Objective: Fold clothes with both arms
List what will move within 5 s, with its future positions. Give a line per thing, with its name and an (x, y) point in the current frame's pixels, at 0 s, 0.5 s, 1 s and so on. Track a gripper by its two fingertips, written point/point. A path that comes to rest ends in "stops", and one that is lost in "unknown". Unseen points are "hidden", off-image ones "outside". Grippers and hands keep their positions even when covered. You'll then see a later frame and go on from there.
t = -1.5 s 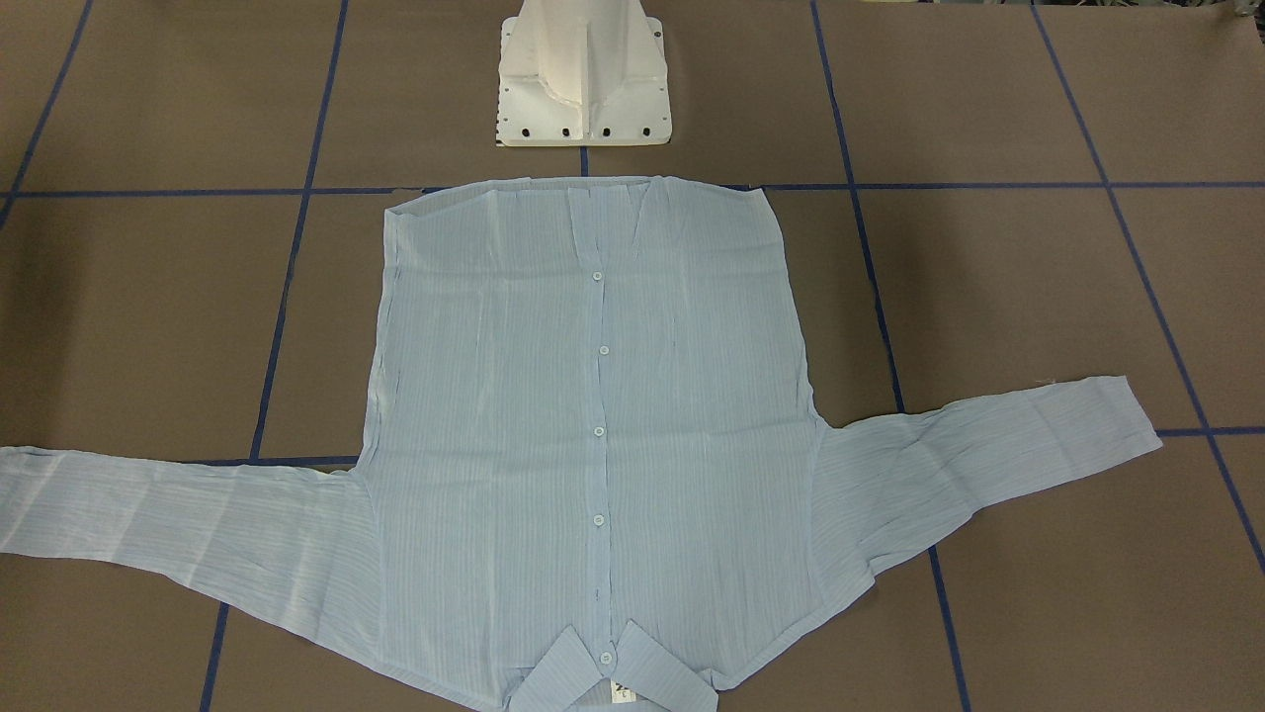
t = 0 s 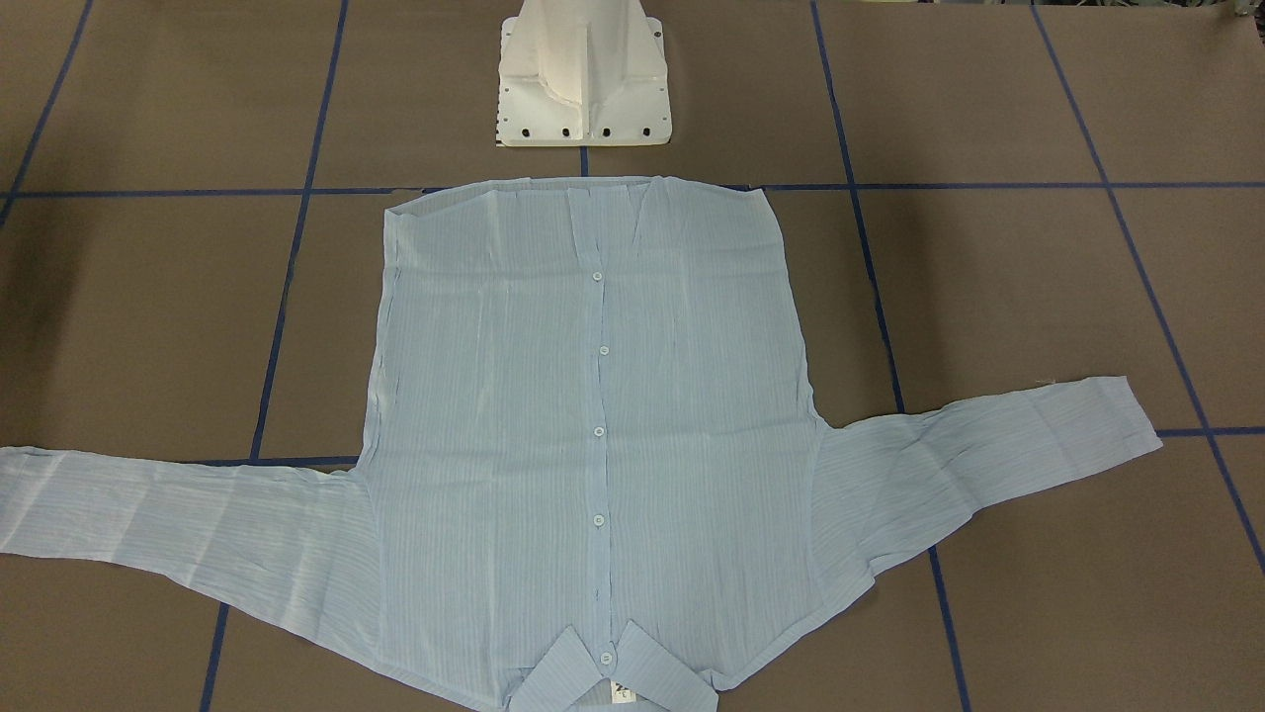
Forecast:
light blue button-up shirt: (581, 455) (581, 455) (581, 455) (581, 455) (581, 455) (581, 455) (581, 455) (587, 455) (603, 454) (618, 452) (630, 448)
robot's right gripper: outside outside outside outside outside outside outside outside (192, 470)/(192, 470) (501, 457)/(501, 457) (698, 464)/(698, 464)

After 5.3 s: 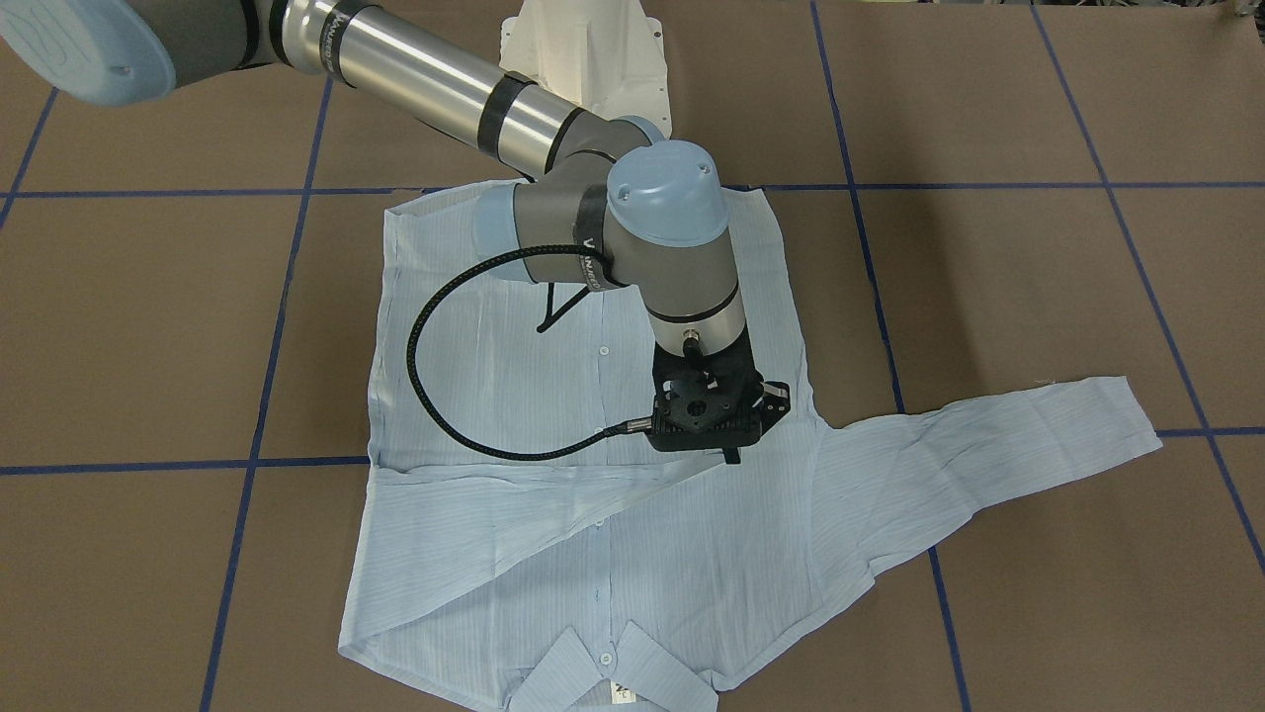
robot's left gripper: outside outside outside/(1247, 298) (1259, 338)/(1198, 330) (1203, 346)/(1153, 344) (1180, 369)/(1134, 370) (1161, 374)/(1117, 373) (1144, 379)/(1104, 378) (1130, 383)/(1101, 382) (1110, 382)/(1110, 382) (1078, 415)/(1078, 415)
robot's right gripper: (734, 458)/(734, 458) (746, 443)/(746, 443) (821, 411)/(765, 414) (815, 396)/(734, 402) (744, 397)/(670, 403) (687, 386)/(616, 394) (675, 386)/(605, 394) (660, 383)/(592, 391) (623, 369)/(556, 380) (618, 367)/(551, 378) (582, 372)/(515, 384)

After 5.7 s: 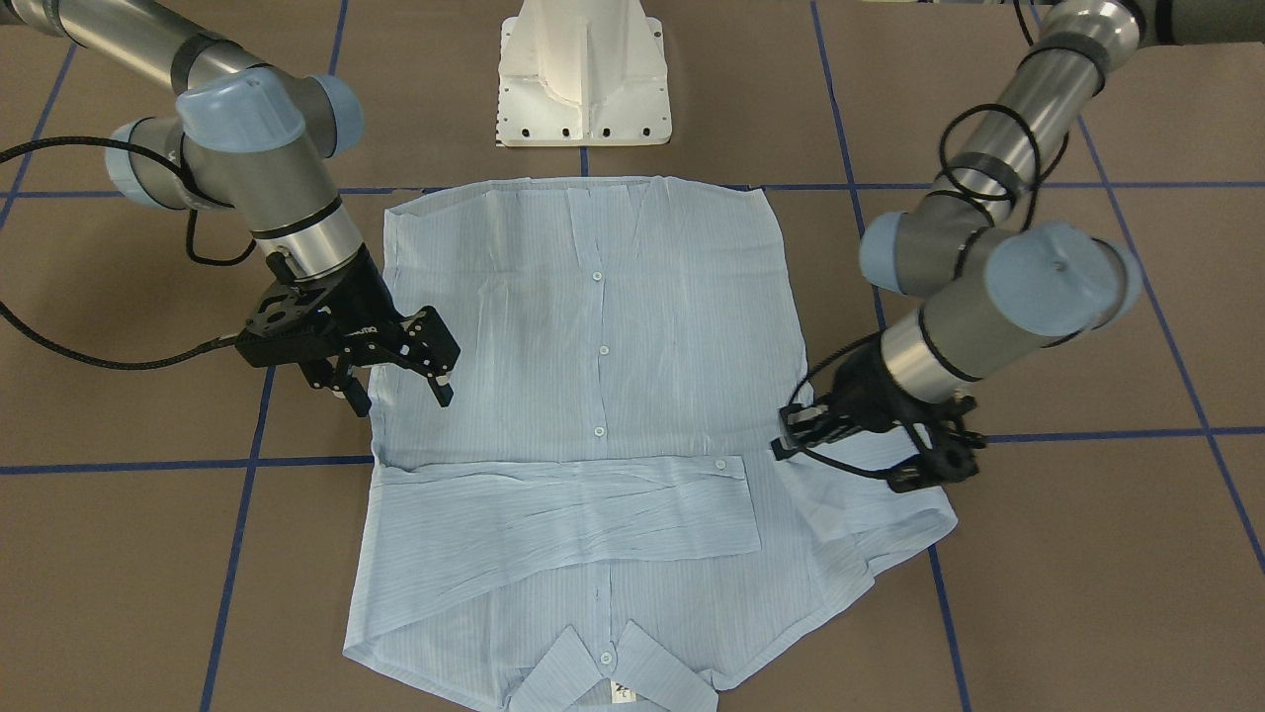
robot's left gripper: (780, 454)/(779, 454) (548, 429)/(548, 429) (454, 410)/(453, 410) (457, 395)/(414, 394) (518, 347)/(451, 336) (642, 325)/(585, 310) (678, 329)/(623, 316) stops
robot's right gripper: (447, 404)/(371, 413) (366, 393)/(290, 400) (304, 397)/(227, 402) (288, 396)/(211, 399) (332, 341)/(263, 342) (398, 250)/(341, 248) (424, 216)/(373, 208) (420, 216)/(376, 207) (415, 217)/(372, 207) (417, 216)/(378, 207) (415, 215)/(386, 208)

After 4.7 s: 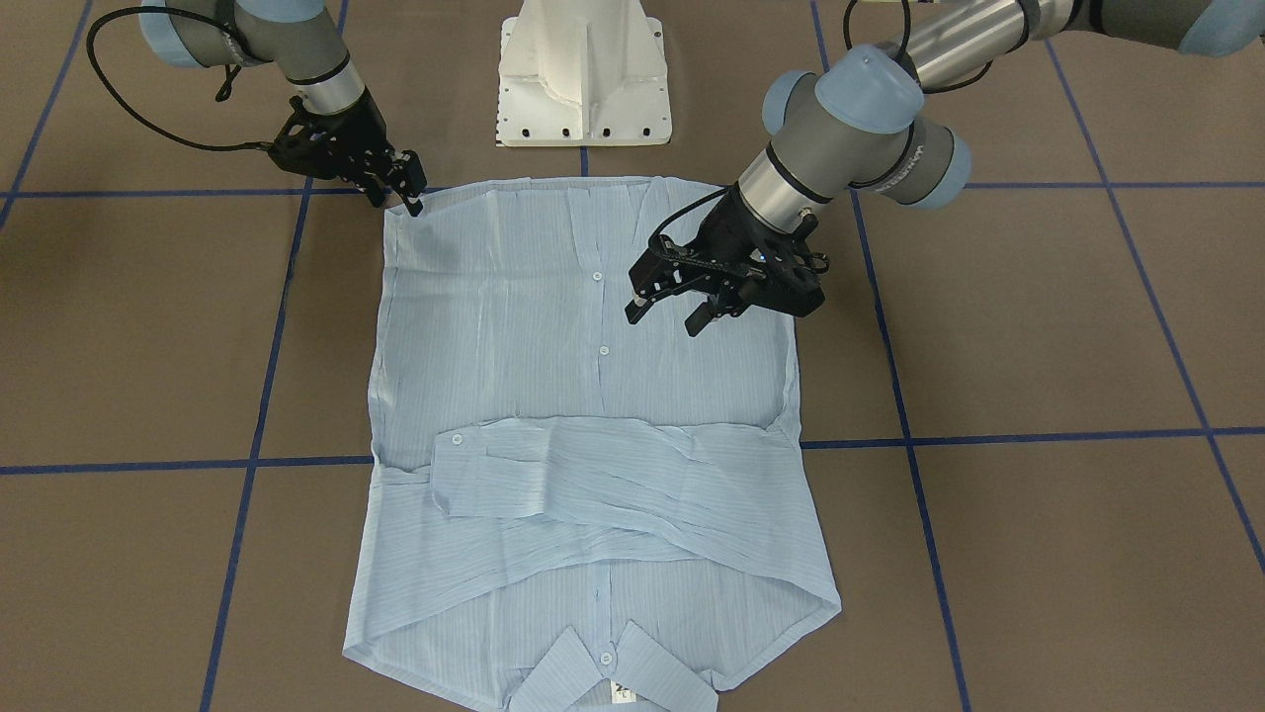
robot's left gripper: (685, 333)/(630, 321) (686, 334)/(631, 321) (686, 334)/(631, 321) (687, 332)/(633, 320) (754, 296)/(706, 289) (764, 241)/(716, 246) (769, 214)/(725, 225) (767, 200)/(727, 212) (768, 198)/(734, 211) (749, 203)/(748, 203) (743, 185)/(743, 185)
robot's right gripper: (418, 215)/(381, 206) (409, 215)/(392, 211) (396, 213)/(396, 213) (393, 208)/(393, 208) (395, 199)/(395, 199) (395, 198)/(395, 198) stops

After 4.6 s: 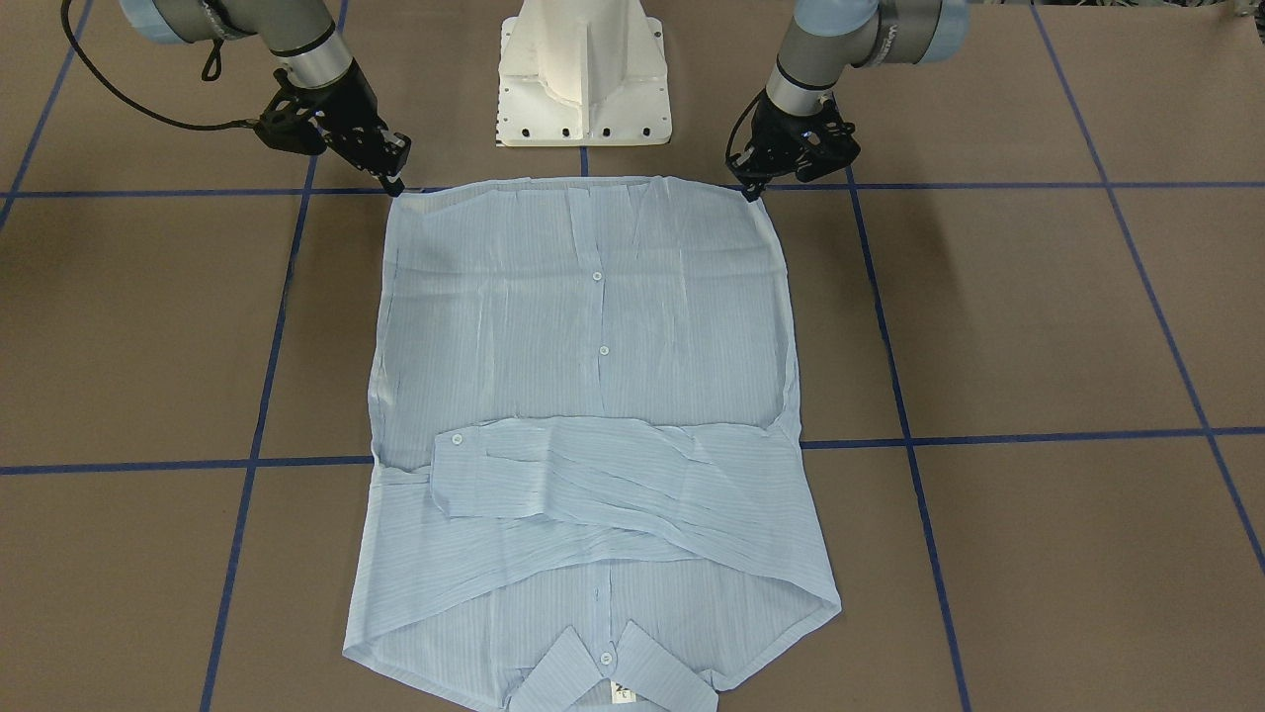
light blue button-up shirt: (589, 441) (589, 442) (589, 444) (590, 453) (592, 488) (595, 522) (595, 534) stops
robot's left gripper: (748, 201)/(748, 201) (743, 185)/(743, 185) (759, 221)/(759, 221) (806, 292)/(806, 292) (835, 376)/(835, 376) (861, 479)/(861, 479) (870, 559)/(870, 559) (861, 586)/(861, 586) (850, 590)/(850, 590) stops
robot's right gripper: (399, 195)/(399, 195) (398, 189)/(398, 189) (383, 205)/(383, 205) (381, 231)/(381, 231) (376, 294)/(376, 294) (346, 399)/(346, 399) (336, 498)/(336, 498) (329, 551)/(329, 551) (324, 573)/(324, 573) (327, 598)/(327, 598) (332, 598)/(332, 597)

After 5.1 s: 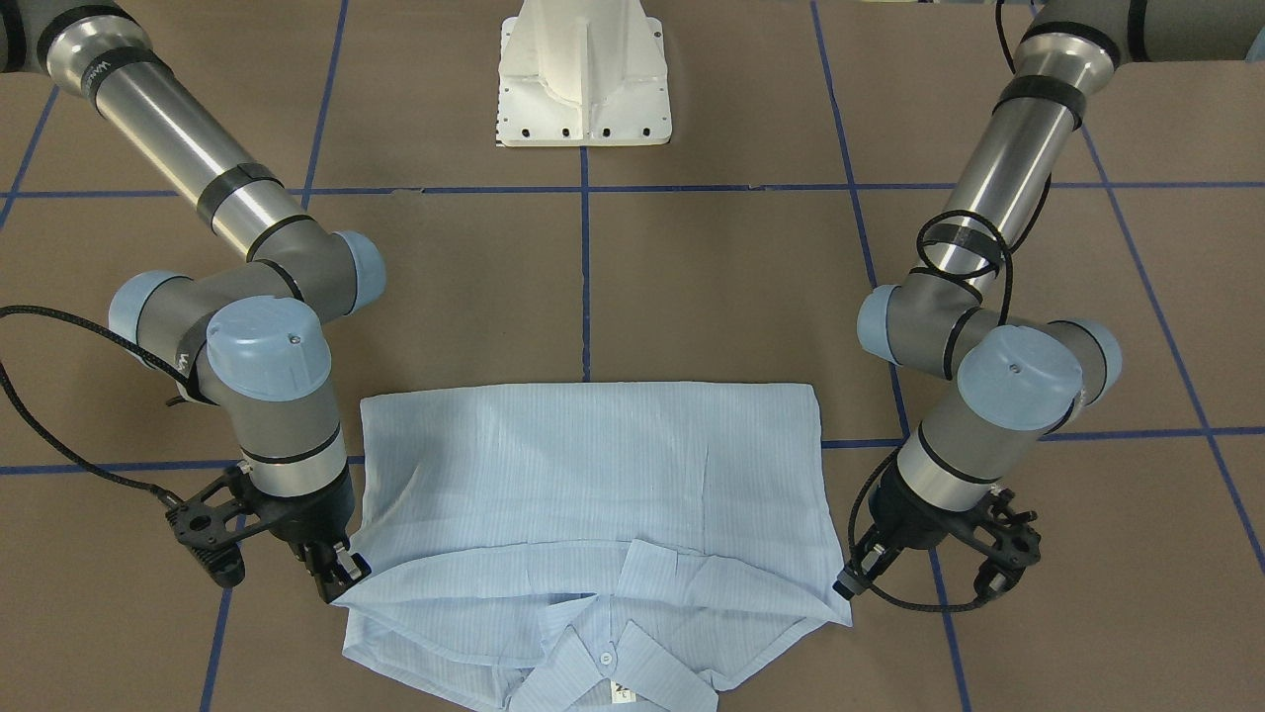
light blue button-up shirt: (593, 538) (592, 538) (591, 538) (591, 538) (591, 538) (591, 538) (582, 525) (531, 449) (490, 385) (481, 356) (473, 328)
robot's left gripper: (852, 582)/(841, 594) (862, 588)/(852, 600) (869, 578)/(858, 590) (872, 572)/(862, 584) (881, 565)/(870, 576) (883, 563)/(872, 574) (883, 563)/(872, 574) (881, 542)/(870, 552) (863, 491)/(851, 499) (824, 428)/(812, 435) (773, 340)/(757, 346)
robot's right gripper: (333, 596)/(333, 596) (346, 594)/(320, 568) (359, 518)/(324, 491) (380, 421)/(345, 398) (398, 409)/(368, 390) (397, 411)/(377, 398) (387, 399)/(386, 399) (369, 292)/(368, 292) (396, 141)/(396, 141) (400, 75)/(384, 69) (412, 126)/(364, 107)

